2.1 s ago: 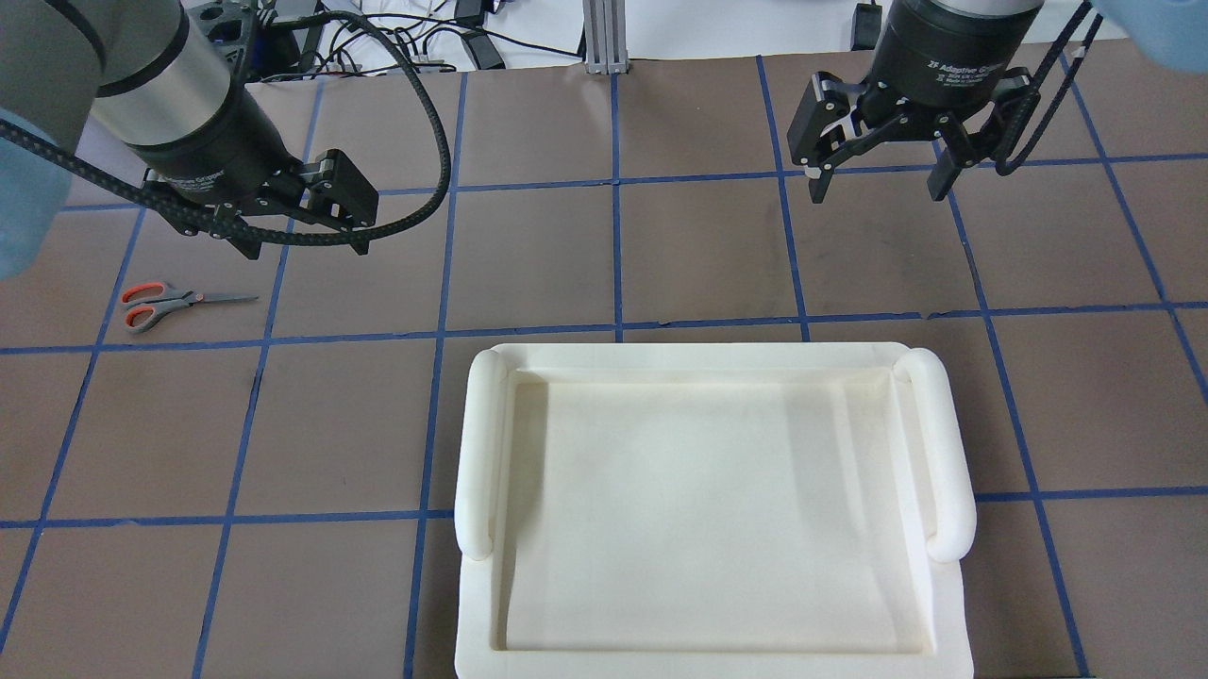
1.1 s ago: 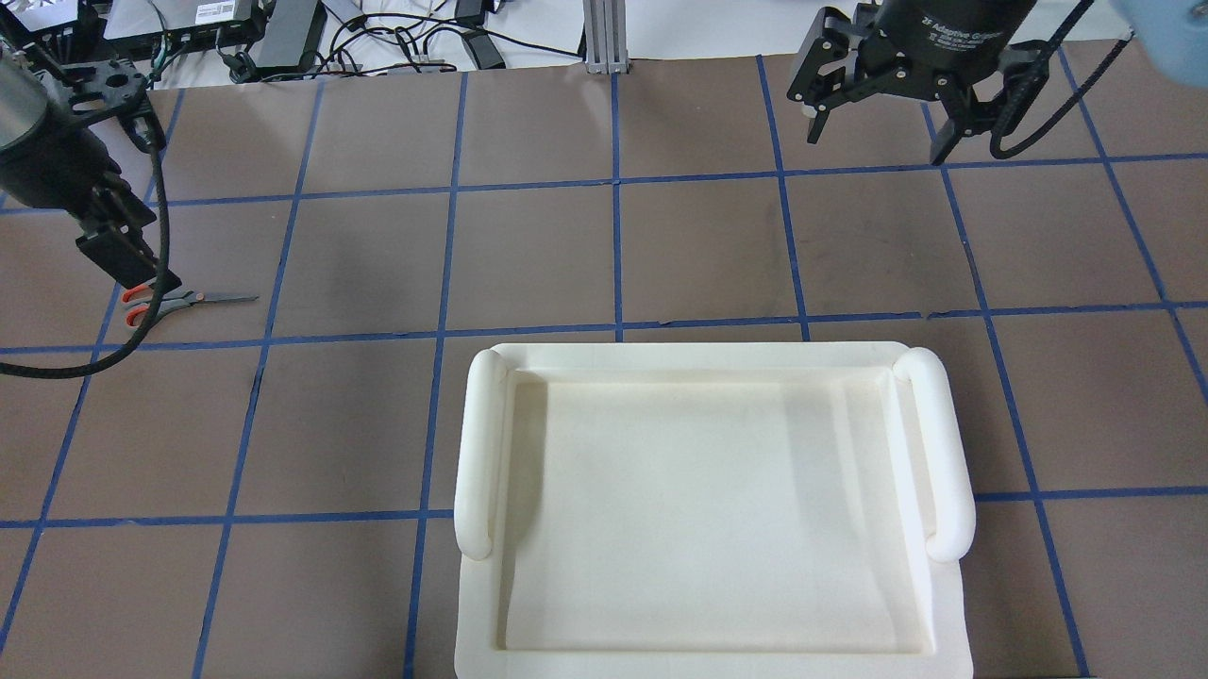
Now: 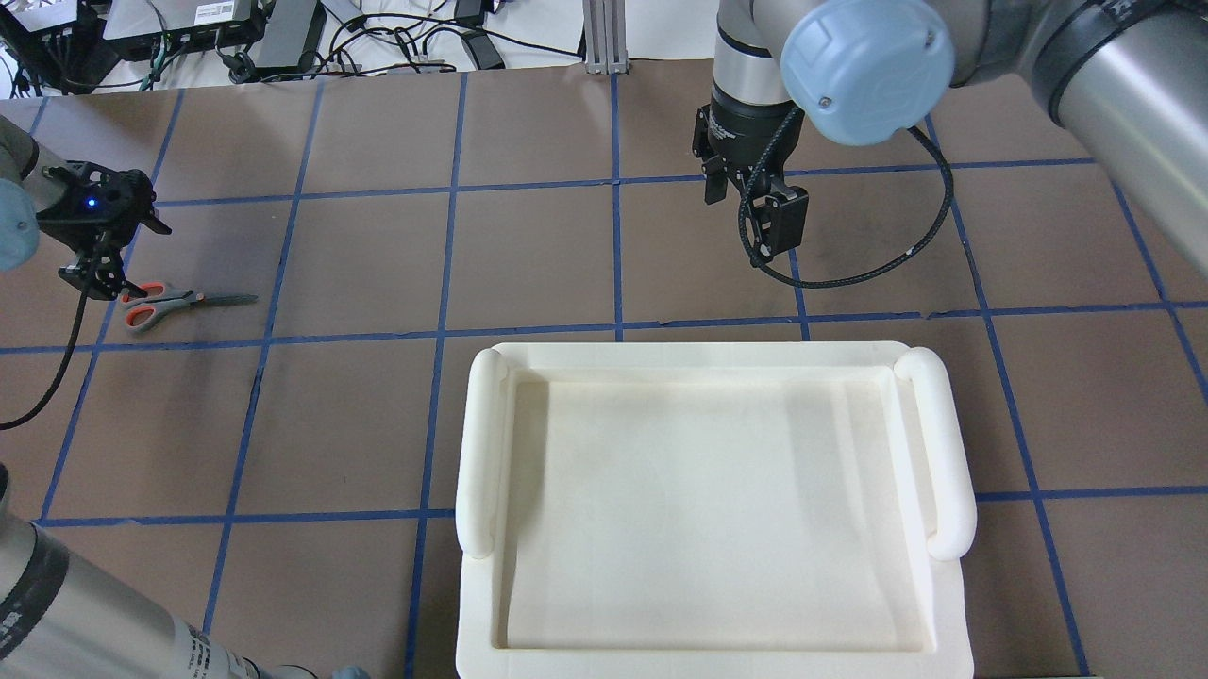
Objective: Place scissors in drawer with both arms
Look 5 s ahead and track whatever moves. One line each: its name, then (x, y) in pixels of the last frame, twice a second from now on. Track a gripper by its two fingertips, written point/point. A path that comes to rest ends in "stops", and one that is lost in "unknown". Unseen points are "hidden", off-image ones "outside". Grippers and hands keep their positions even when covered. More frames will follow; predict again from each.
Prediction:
orange-handled scissors: (177, 302) (177, 302) (177, 302) (177, 302) (177, 302) (178, 302) (179, 299) (177, 280) (178, 267) (181, 258) (186, 244)
wooden drawer with white handle: hidden hidden hidden hidden hidden hidden hidden hidden (676, 426) (677, 405) (678, 387)
robot's left gripper: (167, 241)/(145, 298) (177, 266)/(154, 319) (183, 282)/(162, 334) (188, 278)/(169, 329) (193, 279)/(176, 326) (193, 289)/(183, 316) (197, 286)/(189, 305) (192, 270)/(186, 289) (194, 259)/(188, 278) (195, 254)/(188, 273) (200, 239)/(192, 259)
robot's right gripper: (716, 207)/(757, 265) (683, 258)/(709, 313) (670, 285)/(688, 338) (670, 304)/(683, 355) (671, 321)/(681, 370) (670, 327)/(679, 376) (673, 343)/(683, 391) (665, 344)/(674, 392) (655, 312)/(666, 363) (656, 274)/(672, 326) (657, 256)/(678, 308)

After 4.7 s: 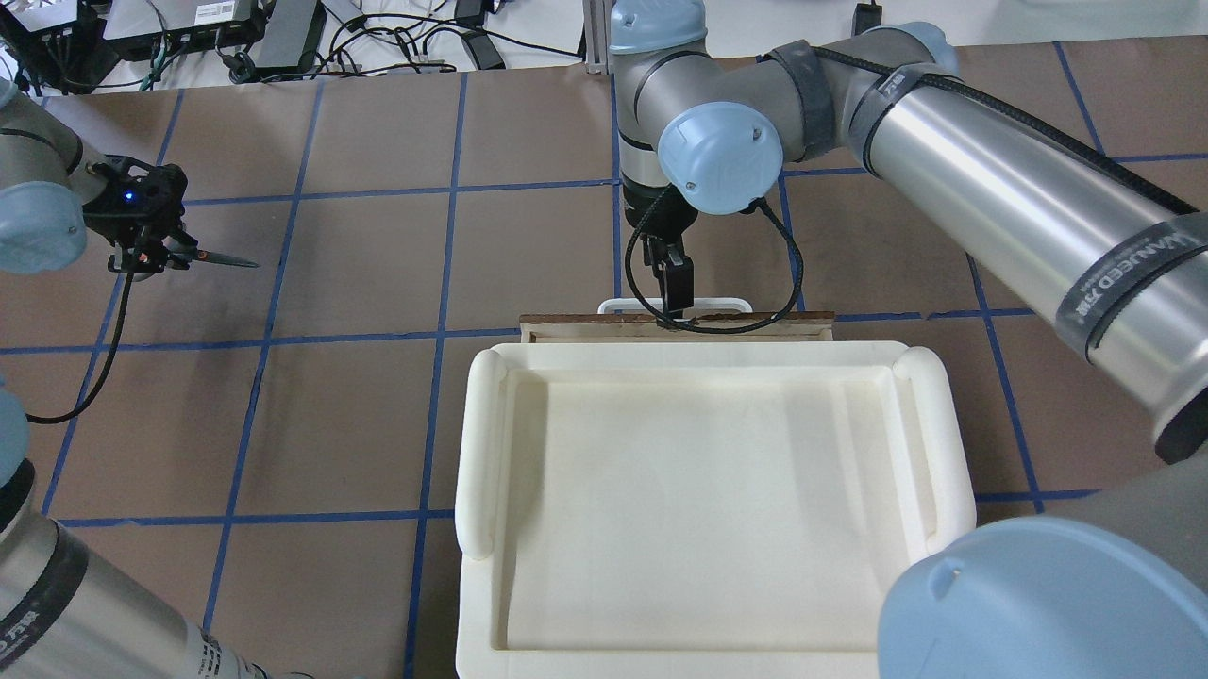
orange-handled scissors: (181, 255) (188, 239) (197, 233) (216, 231) (239, 230) (260, 230) (272, 232) (284, 234) (293, 238) (302, 243) (313, 247)
wooden drawer with white handle: (678, 396) (678, 382) (678, 375) (678, 363) (678, 350) (678, 341) (678, 333) (678, 326) stops
robot's left gripper: (195, 249)/(188, 269) (202, 233)/(194, 254) (216, 224)/(205, 245) (242, 226)/(230, 248) (251, 224)/(239, 245) (270, 222)/(258, 244) (279, 226)/(267, 249) (293, 226)/(282, 248) (300, 228)/(291, 251) (310, 236)/(302, 259) (318, 239)/(311, 263)
robot's right gripper: (657, 267)/(674, 319) (657, 251)/(680, 303) (657, 243)/(681, 294) (656, 234)/(681, 286) (654, 222)/(679, 273) (652, 214)/(677, 264) (658, 206)/(683, 255) (656, 199)/(681, 249) (654, 194)/(680, 243) (659, 174)/(689, 226) (692, 124)/(754, 171)

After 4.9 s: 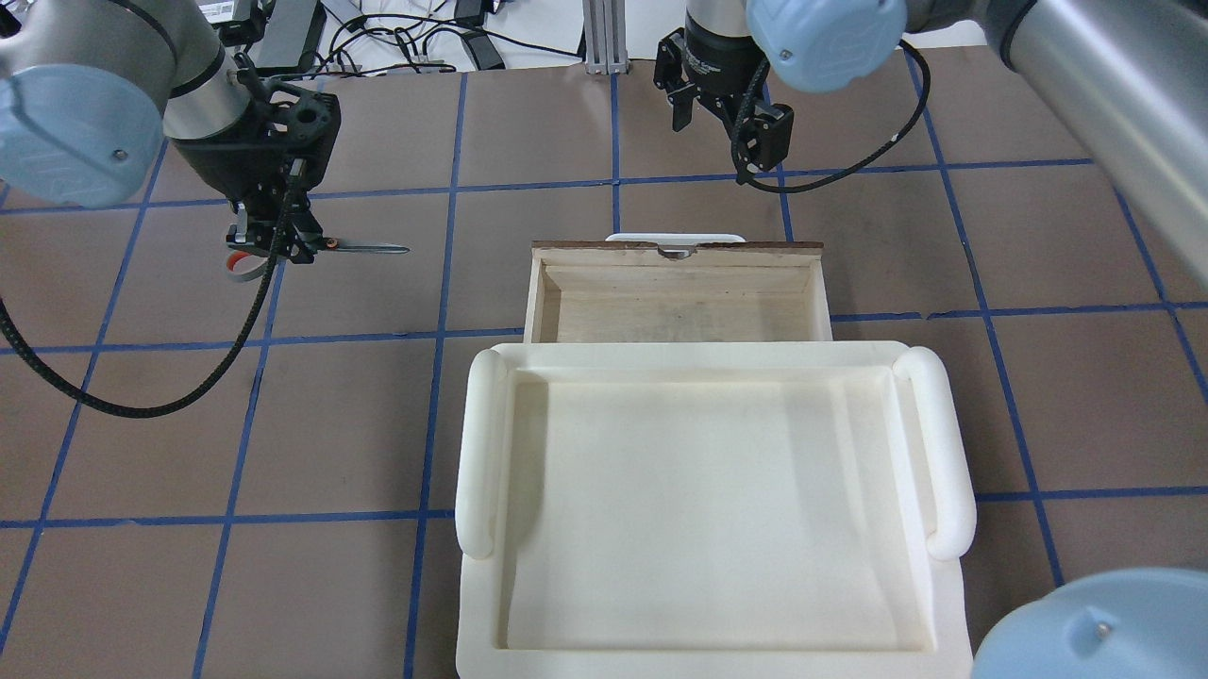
orange-handled scissors: (311, 247) (346, 249) (428, 262) (524, 280) (597, 295) (632, 313) (640, 325) (641, 334) stops
robot's left gripper: (317, 239)/(310, 262) (345, 240)/(341, 264) (447, 258)/(445, 284) (533, 269)/(532, 295) (597, 283)/(597, 308) (632, 304)/(633, 329) (639, 319)/(641, 343) (646, 331)/(646, 355) (646, 334)/(647, 357) (646, 323)/(648, 365) (651, 296)/(654, 359)
robot's right gripper: (686, 129)/(743, 178) (741, 112)/(828, 137) (773, 106)/(869, 109) (789, 103)/(887, 100) (809, 112)/(907, 110) (826, 123)/(929, 120) (835, 139)/(939, 131) (841, 147)/(946, 140) (858, 142)/(963, 140) stops

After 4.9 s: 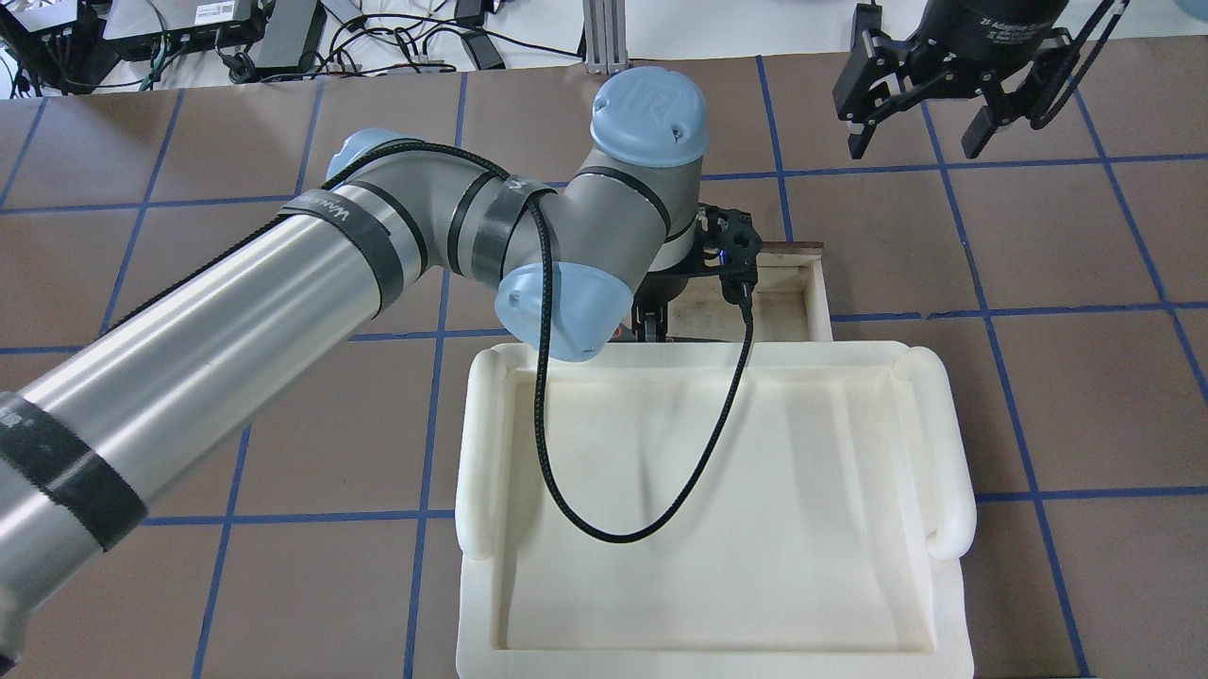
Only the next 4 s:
robot's left gripper: (650, 300)/(652, 363) (639, 241)/(648, 309) (520, 185)/(550, 253) (383, 166)/(460, 210) (275, 178)/(375, 193) (268, 210)/(370, 208) (265, 222)/(367, 217) stops
robot's right gripper: (859, 149)/(964, 149) (858, 155)/(963, 155) (858, 166)/(963, 166) (867, 173)/(973, 171) stops

